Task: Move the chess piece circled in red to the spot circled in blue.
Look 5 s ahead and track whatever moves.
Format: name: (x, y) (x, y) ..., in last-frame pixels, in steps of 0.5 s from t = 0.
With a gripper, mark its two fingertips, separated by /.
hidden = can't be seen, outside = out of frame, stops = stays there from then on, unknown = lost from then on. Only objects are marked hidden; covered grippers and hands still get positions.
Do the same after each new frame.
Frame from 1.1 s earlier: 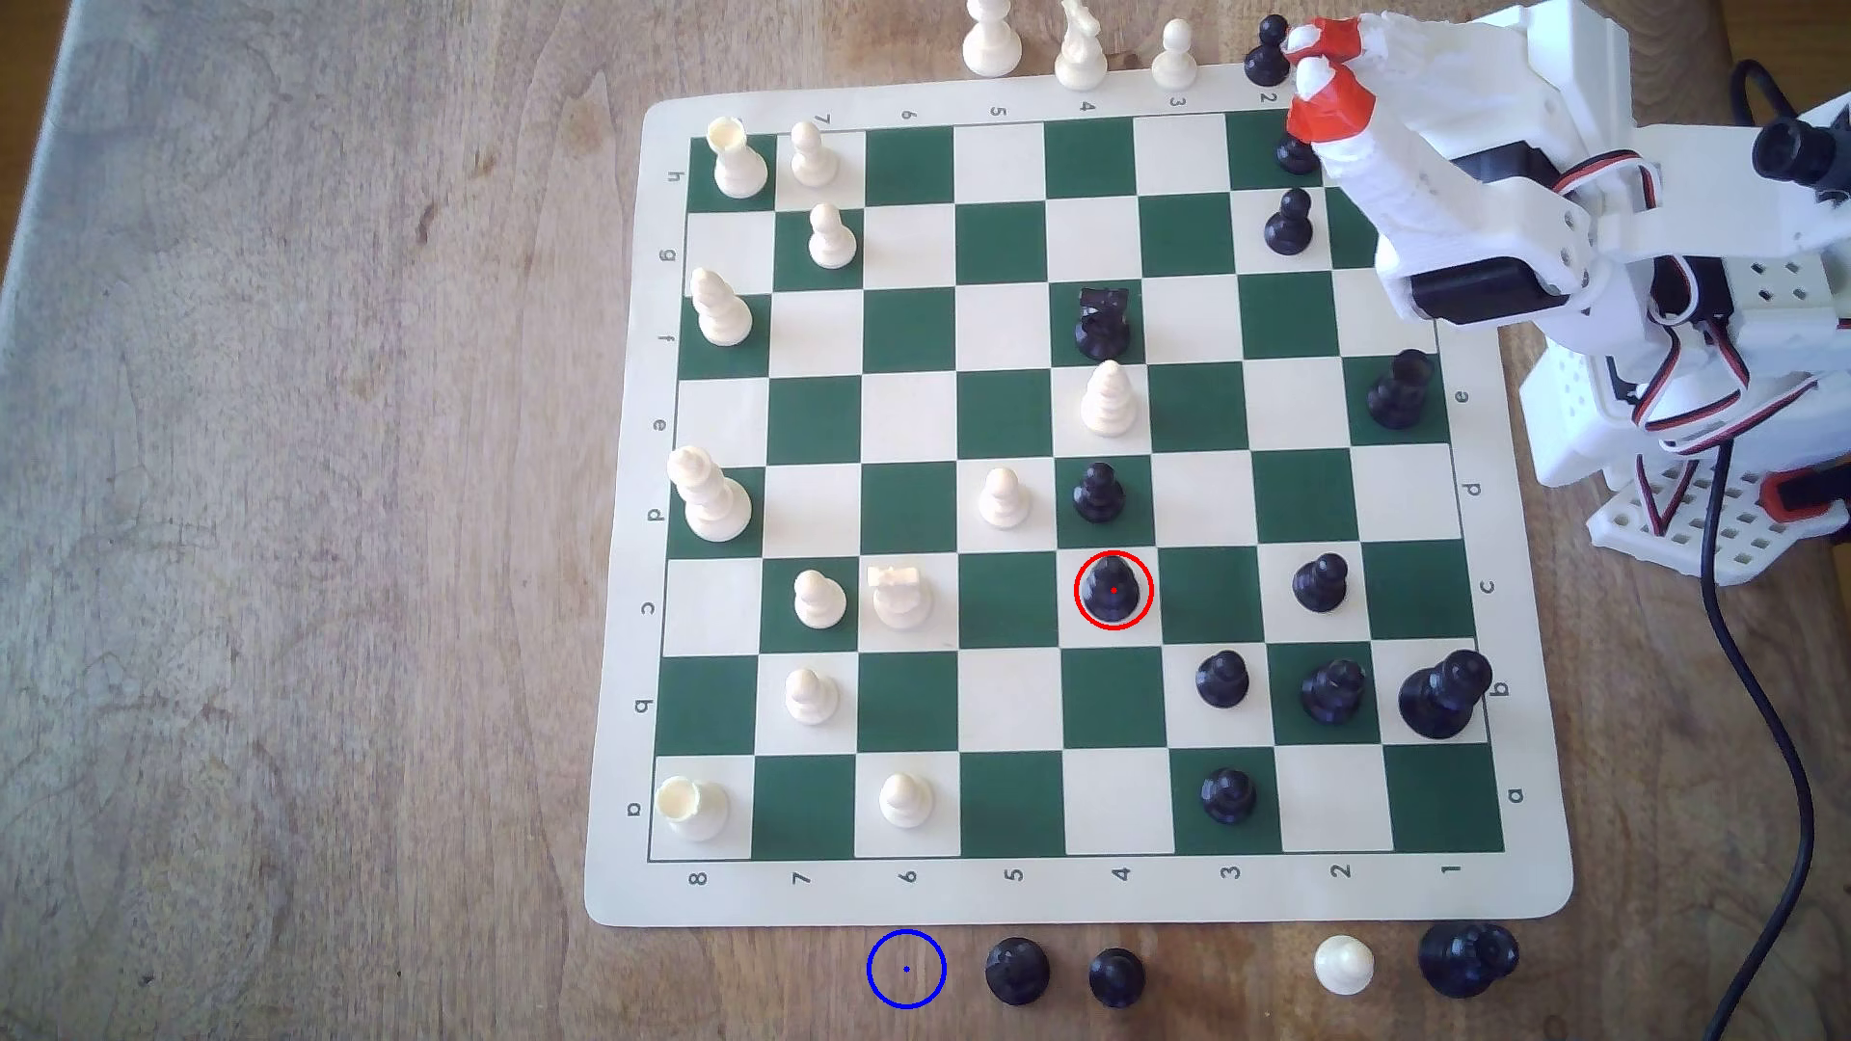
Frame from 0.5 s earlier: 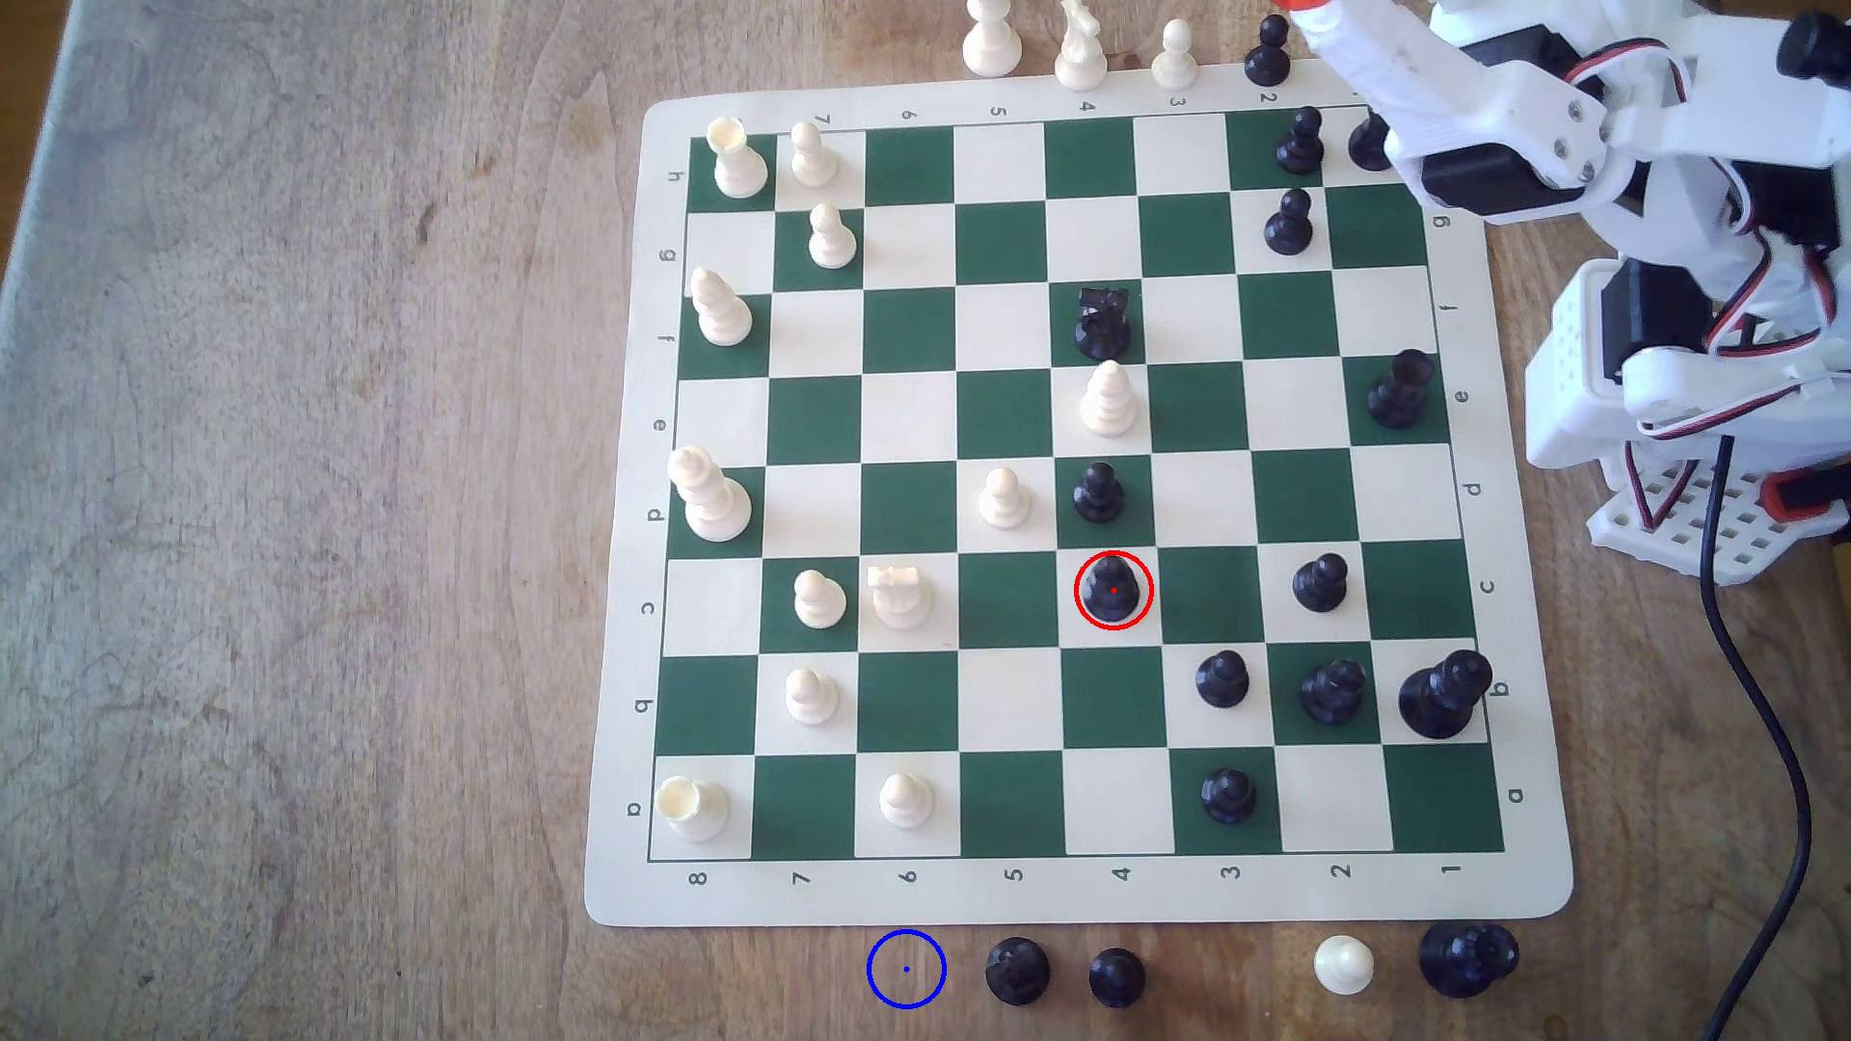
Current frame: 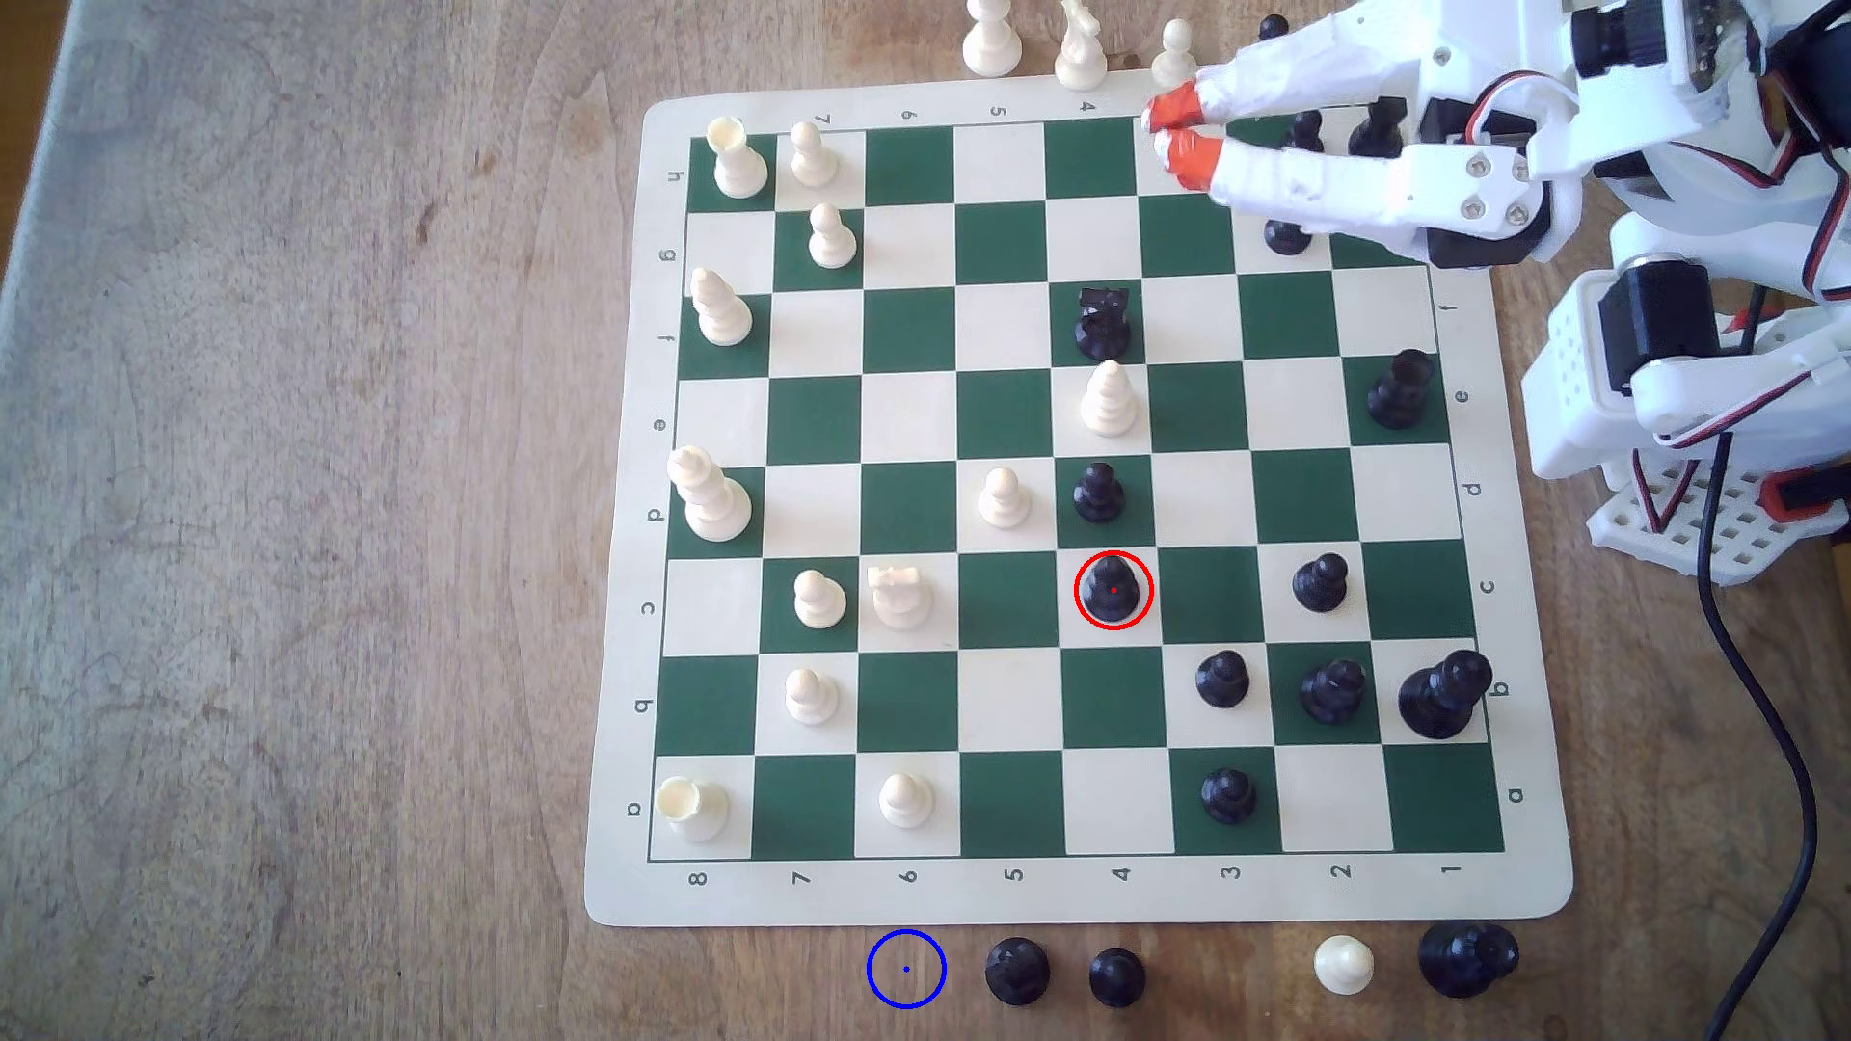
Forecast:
gripper: (1130, 209)/(1130, 209) (1076, 337)/(1068, 302) (1127, 468)/(1106, 416) (1141, 574)/(1106, 520) (1119, 571)/(1090, 526) (1123, 608)/(1094, 565) (1107, 619)/(1079, 575) (1110, 625)/(1091, 597) (1080, 631)/(1065, 607) (1033, 726)/(1016, 701) (952, 863)/(934, 837)

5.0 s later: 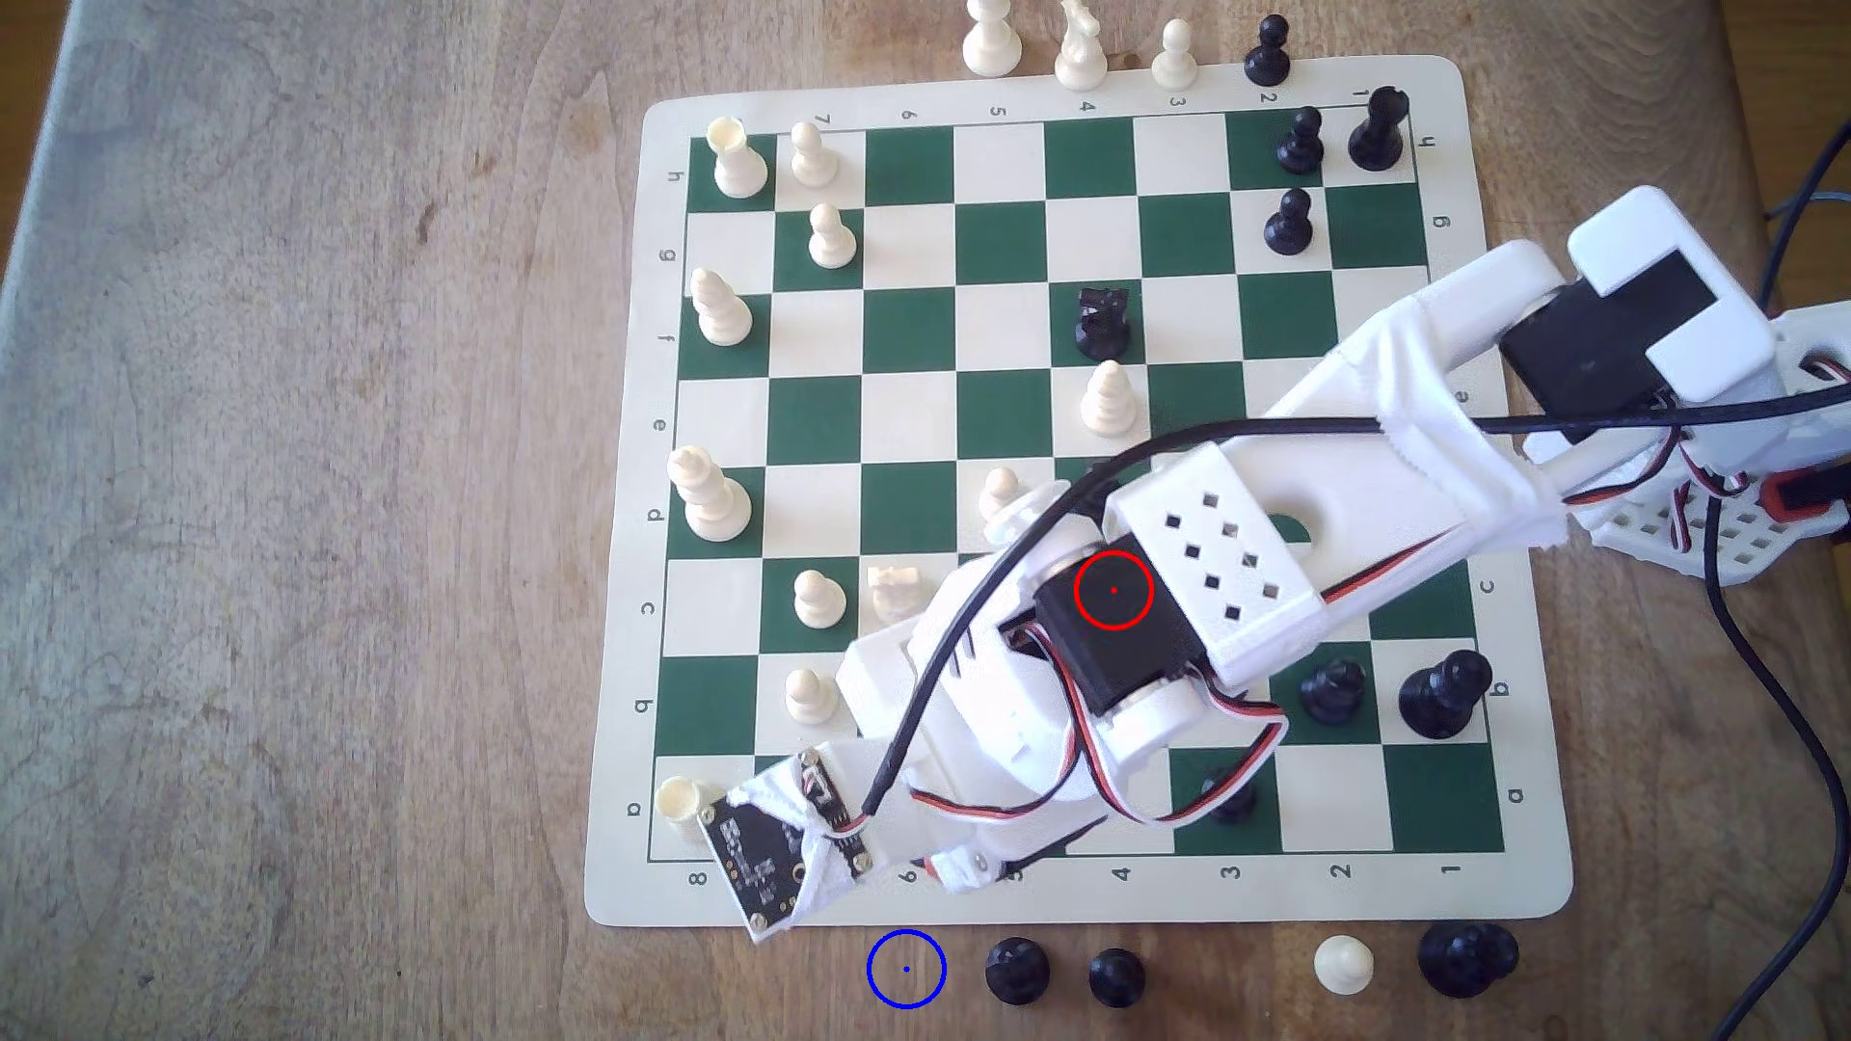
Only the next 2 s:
gripper: (952, 863)/(934, 837) (954, 978)/(933, 954) (951, 987)/(931, 964) stops

